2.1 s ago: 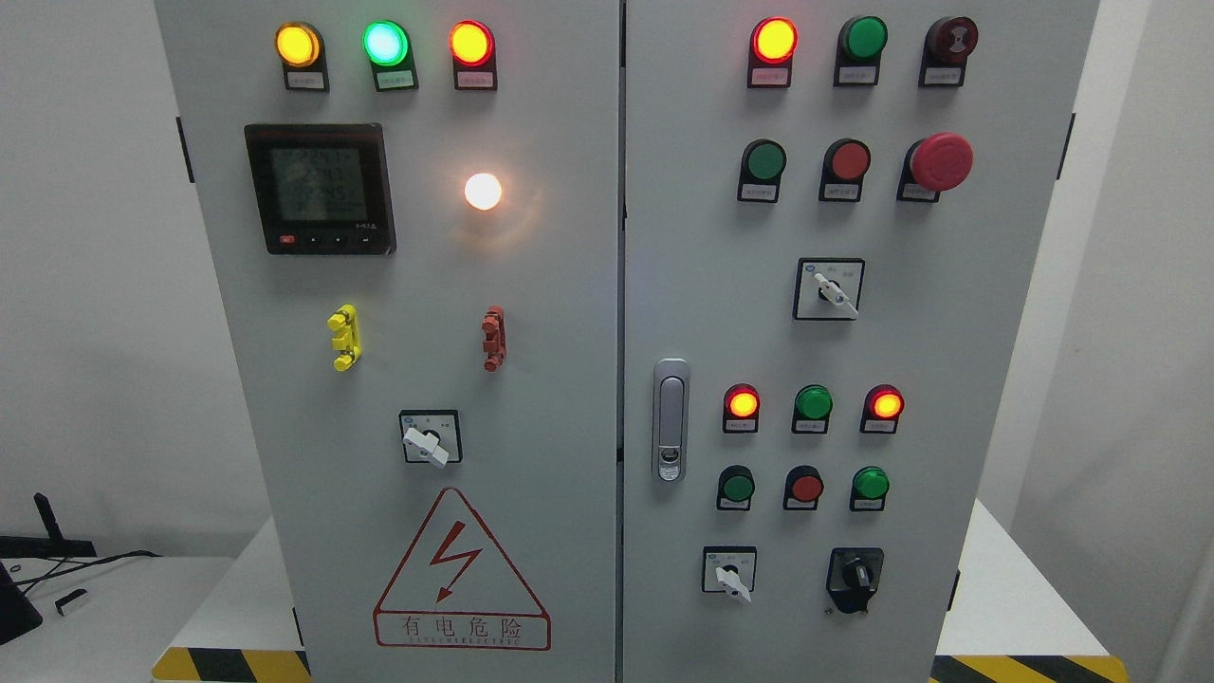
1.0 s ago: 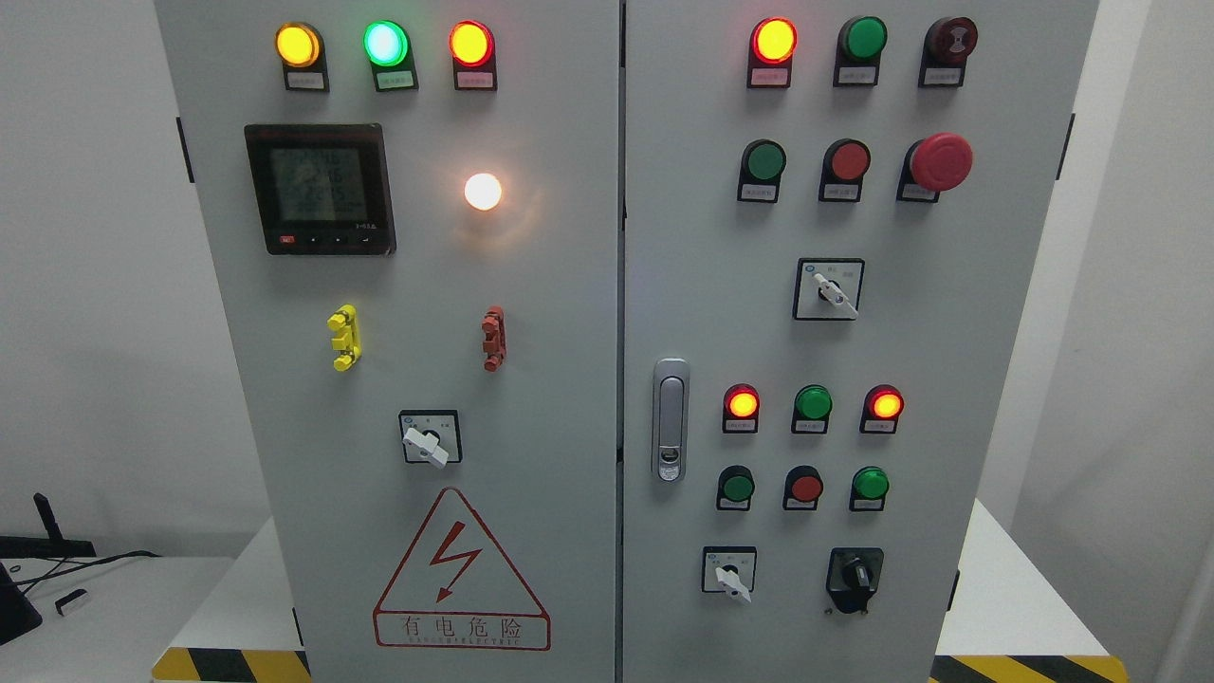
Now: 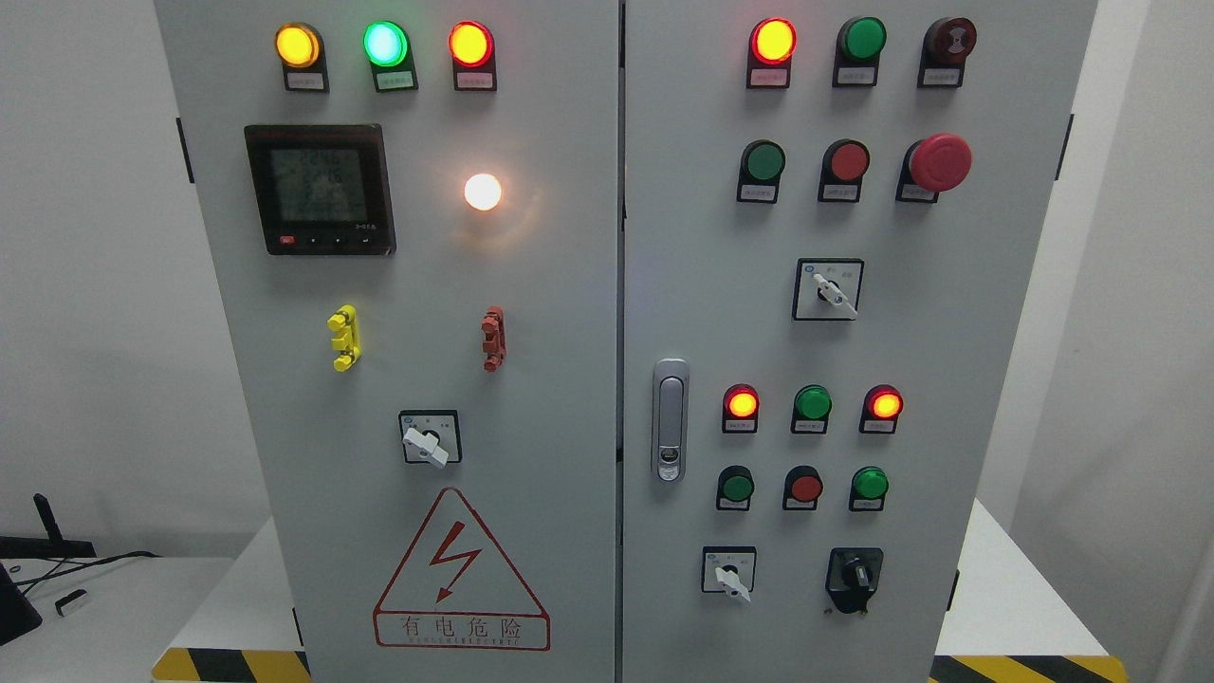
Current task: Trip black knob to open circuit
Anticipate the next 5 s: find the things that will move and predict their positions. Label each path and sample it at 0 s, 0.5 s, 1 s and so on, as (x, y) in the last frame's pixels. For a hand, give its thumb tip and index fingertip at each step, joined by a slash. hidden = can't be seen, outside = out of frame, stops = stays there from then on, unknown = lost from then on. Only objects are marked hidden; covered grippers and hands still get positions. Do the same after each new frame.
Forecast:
right robot hand: outside outside outside outside outside outside outside outside (900, 675)/(943, 646) (879, 655)/(918, 630) (861, 634)/(897, 611)

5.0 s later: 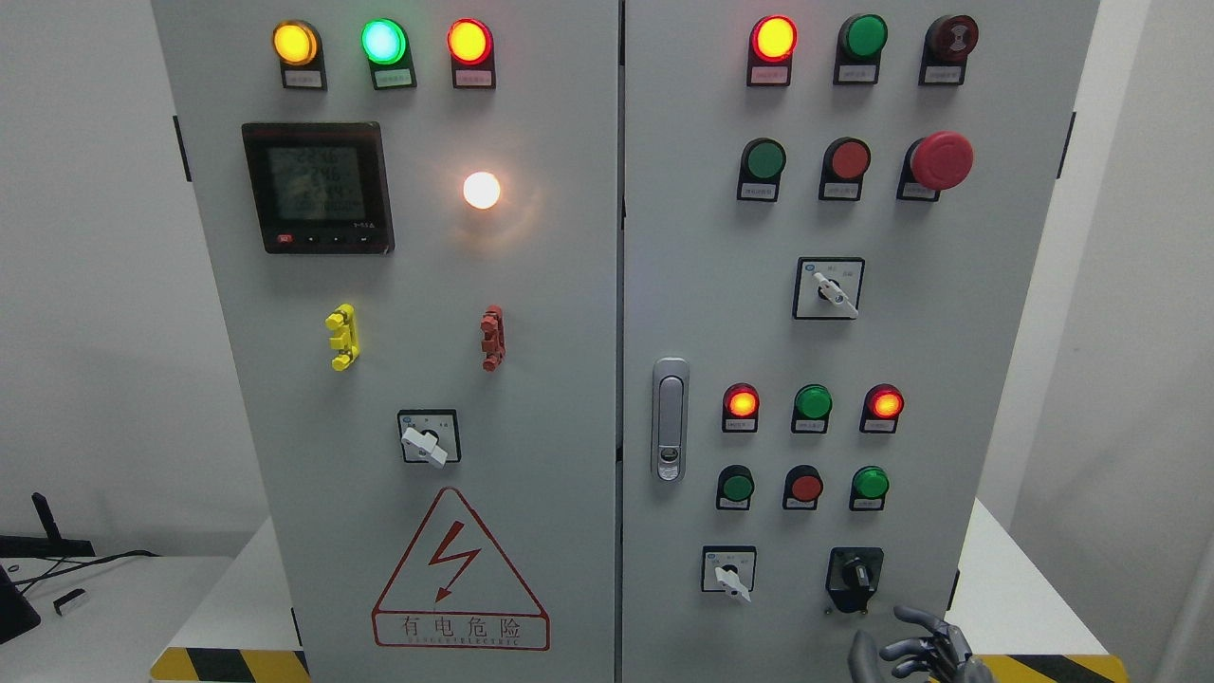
right robot hand: (861, 634)/(897, 611) (863, 628)/(899, 609) (863, 624)/(897, 609) (861, 616)/(894, 600) (858, 609)/(890, 590) (858, 604)/(890, 588) (859, 602)/(890, 588) (856, 601)/(884, 588) (849, 601)/(876, 588) (841, 601)/(871, 589) (835, 602)/(867, 590)

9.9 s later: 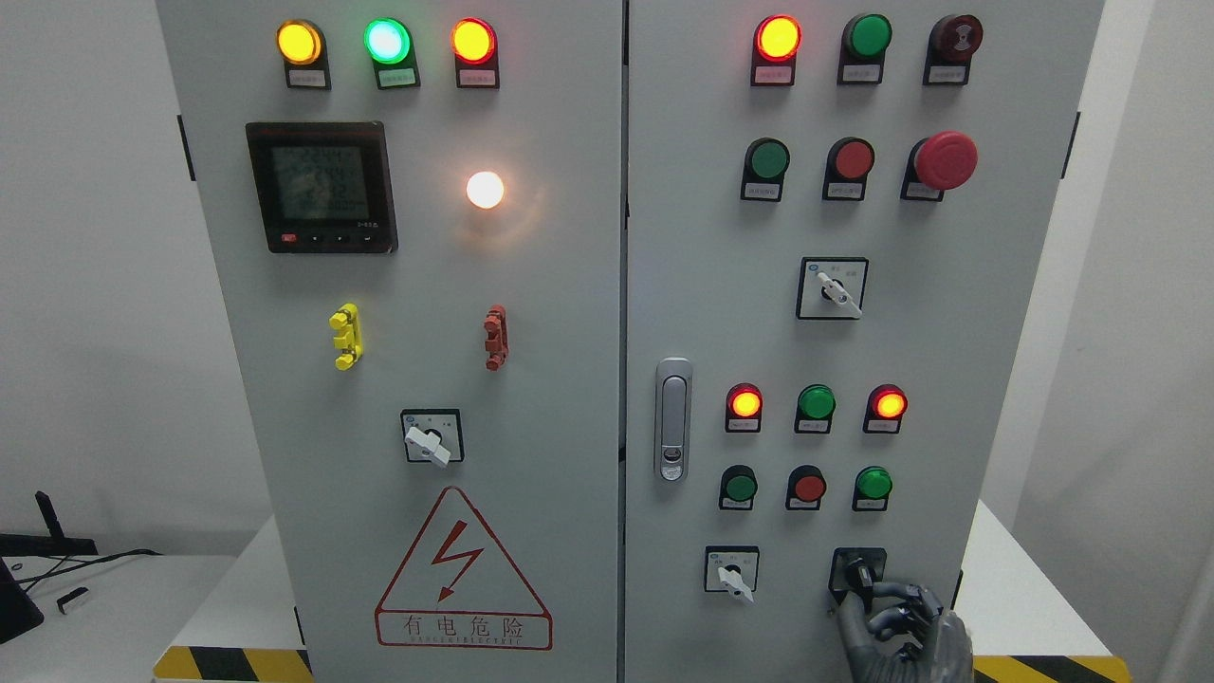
robot's right hand: (850, 624) (851, 624) (853, 625) (854, 625) (847, 626) (842, 627) (838, 627) (836, 627) (833, 627) stops

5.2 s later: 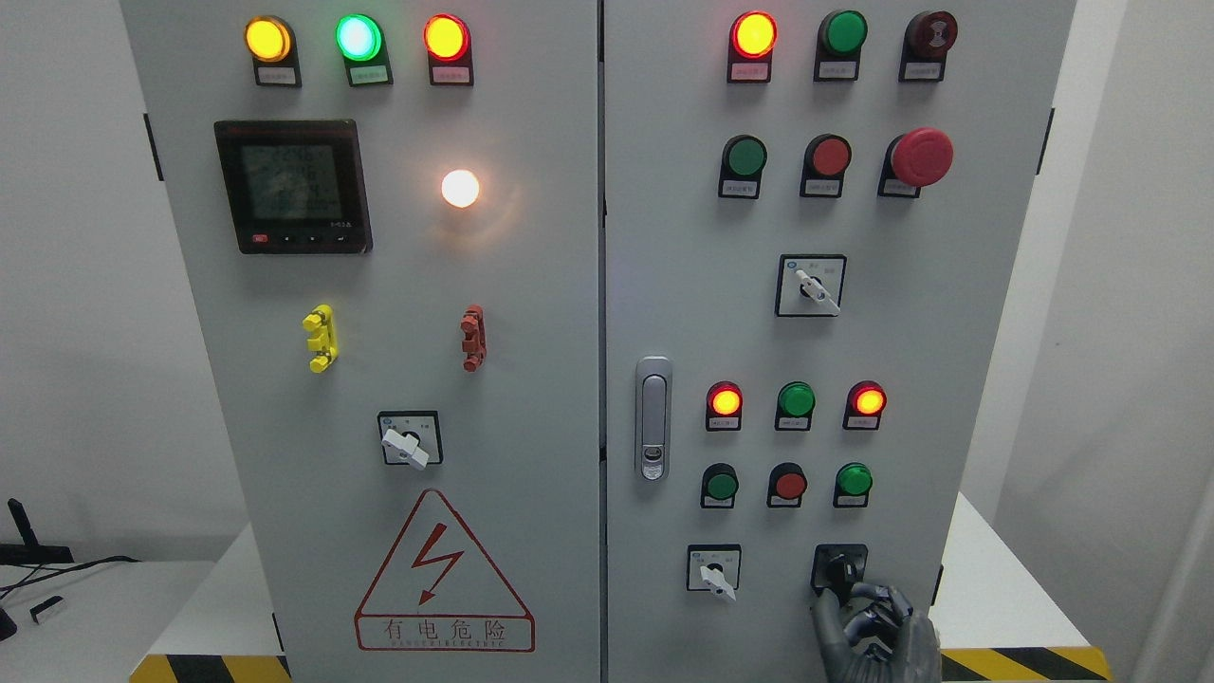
right robot hand: (827, 594)/(854, 588) (825, 592)/(854, 588) (823, 588)/(851, 587) (821, 584)/(848, 586) (817, 582)/(844, 586) (812, 582)/(840, 584) (809, 581)/(839, 584) stops

